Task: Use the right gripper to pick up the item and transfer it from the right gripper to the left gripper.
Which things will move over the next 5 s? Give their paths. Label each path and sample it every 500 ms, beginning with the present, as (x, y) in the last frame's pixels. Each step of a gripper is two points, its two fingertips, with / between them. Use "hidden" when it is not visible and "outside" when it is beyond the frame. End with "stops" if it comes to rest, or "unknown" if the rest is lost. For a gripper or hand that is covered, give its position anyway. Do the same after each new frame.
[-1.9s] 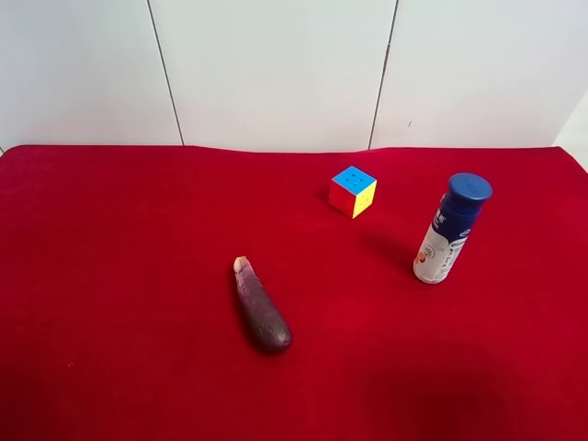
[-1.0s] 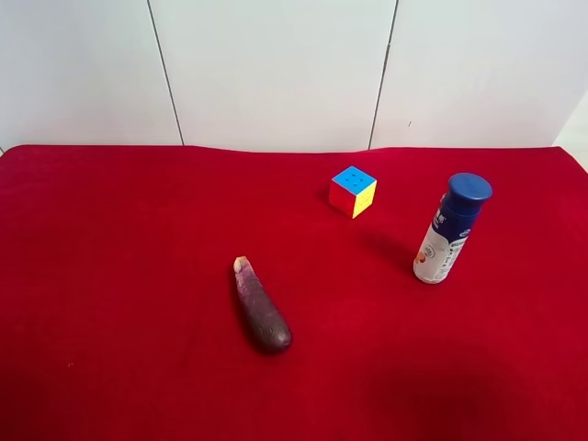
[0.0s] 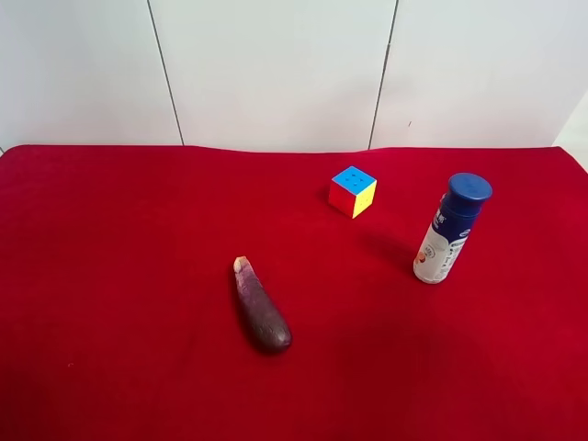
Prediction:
blue and white yogurt bottle: (451, 230) (451, 230) (451, 230) (451, 230) (451, 230) (452, 230) (457, 227) (462, 209) (466, 185) (426, 193) (354, 209)
right gripper: outside (539, 125)/(586, 129) (503, 156)/(562, 159) (462, 192)/(532, 193) (429, 219)/(507, 220) (427, 226)/(495, 227) (443, 226)/(483, 224) (449, 207)/(490, 208) (451, 187)/(494, 188) (409, 195)/(452, 192) (339, 211)/(383, 208)

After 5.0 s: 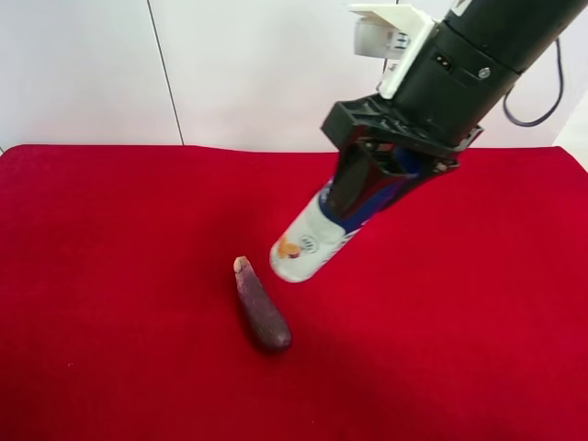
blue and white yogurt bottle: (348, 210) (292, 208) (259, 198) (233, 190) (221, 185) (213, 180) (207, 174) stops
left gripper: outside outside (35, 311)/(0, 202) (99, 289)/(72, 182) (147, 278)/(127, 167) (178, 283)/(155, 165) (194, 270)/(171, 172) (195, 244)/(176, 186) (192, 248)/(175, 188) stops
right gripper: (334, 212)/(377, 209) (281, 206)/(324, 209) (250, 188)/(295, 200) (228, 176)/(276, 193) (216, 170)/(267, 190) (207, 161)/(259, 182) (200, 155)/(253, 177) (198, 154)/(255, 177) (181, 148)/(278, 172) (194, 165)/(294, 179) (311, 234)/(382, 199)

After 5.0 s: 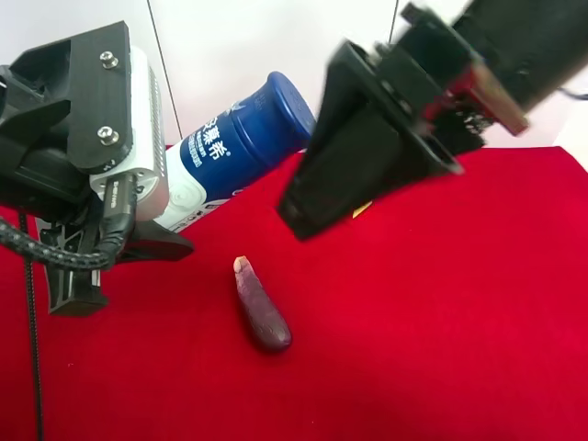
blue and white yogurt bottle: (204, 174) (204, 172) (204, 171) (204, 171) (205, 169) (197, 155) (163, 136) (112, 156) (110, 196) (122, 220) (117, 233)
left gripper: (192, 248)/(175, 188) (193, 247)/(175, 188) (193, 247)/(175, 187) (193, 247)/(175, 187) (194, 247)/(175, 187) (196, 237)/(165, 177) (176, 202)/(131, 160) (128, 208)/(92, 166) (122, 242)/(91, 202) (130, 264)/(101, 227) (122, 277)/(96, 242)
right gripper: (293, 227)/(367, 198) (513, 312)/(547, 211) outside outside outside outside outside outside outside outside outside

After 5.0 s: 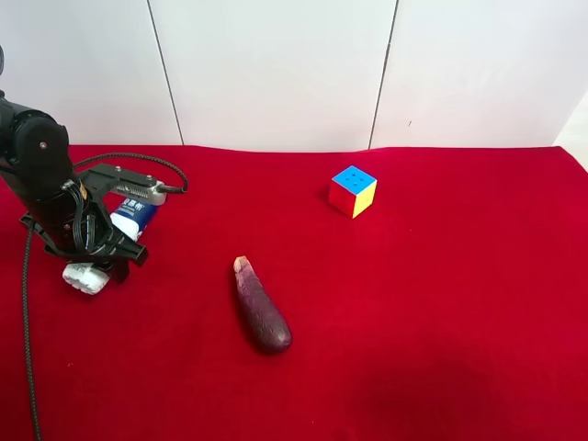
blue and white yogurt bottle: (117, 233) (125, 249) (130, 259) stops
left gripper: (122, 277)/(96, 242) (136, 282)/(86, 254) (145, 284)/(80, 262) (147, 282)/(80, 262) outside outside outside outside outside outside outside

